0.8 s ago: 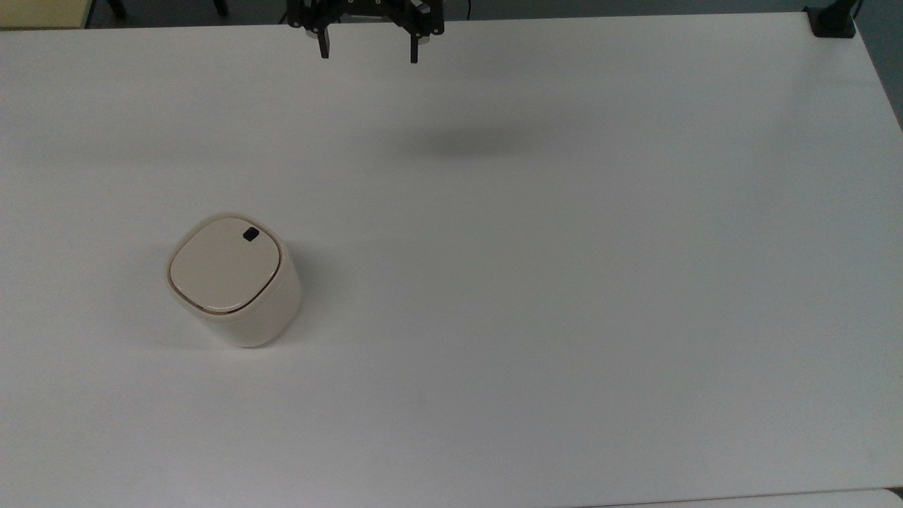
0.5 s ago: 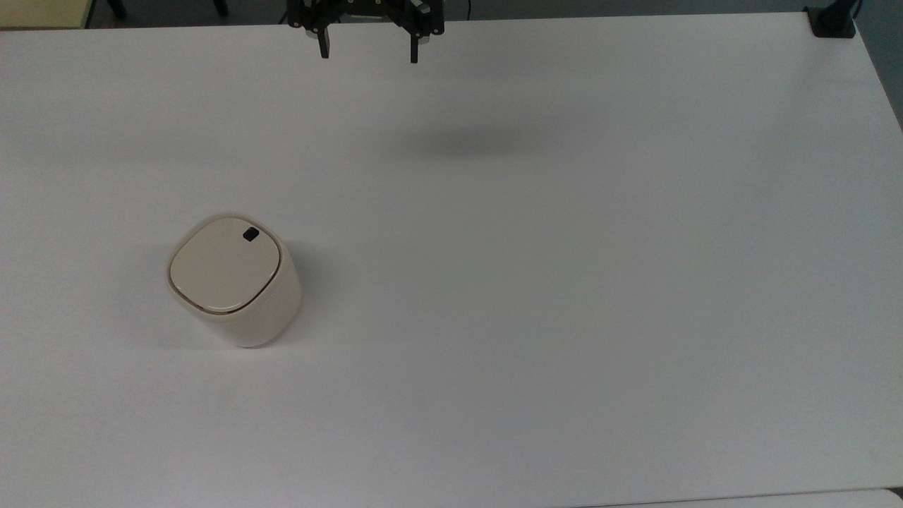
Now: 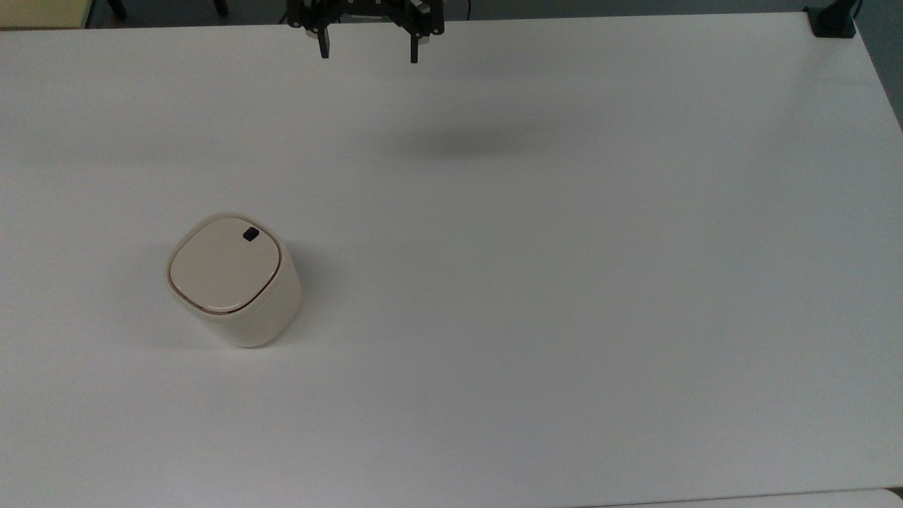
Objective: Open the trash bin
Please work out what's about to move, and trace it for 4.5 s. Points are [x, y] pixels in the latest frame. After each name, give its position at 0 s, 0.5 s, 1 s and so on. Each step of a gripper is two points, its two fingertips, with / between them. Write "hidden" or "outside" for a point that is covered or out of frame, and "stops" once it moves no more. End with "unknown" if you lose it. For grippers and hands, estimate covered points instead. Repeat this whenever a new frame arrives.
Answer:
beige trash bin lid: [224, 264] [224, 264] [224, 264] [224, 264] [224, 264] [224, 264] [223, 263] [205, 266] [186, 271] [186, 271]
gripper: [329, 53]/[410, 56] [340, 58]/[401, 60] [371, 66]/[371, 66] [328, 118]/[329, 118] [253, 209]/[253, 209] [230, 241]/[231, 241] [241, 249]/[242, 250] [297, 195]/[299, 195] [330, 93]/[333, 93] [318, 70]/[364, 73]

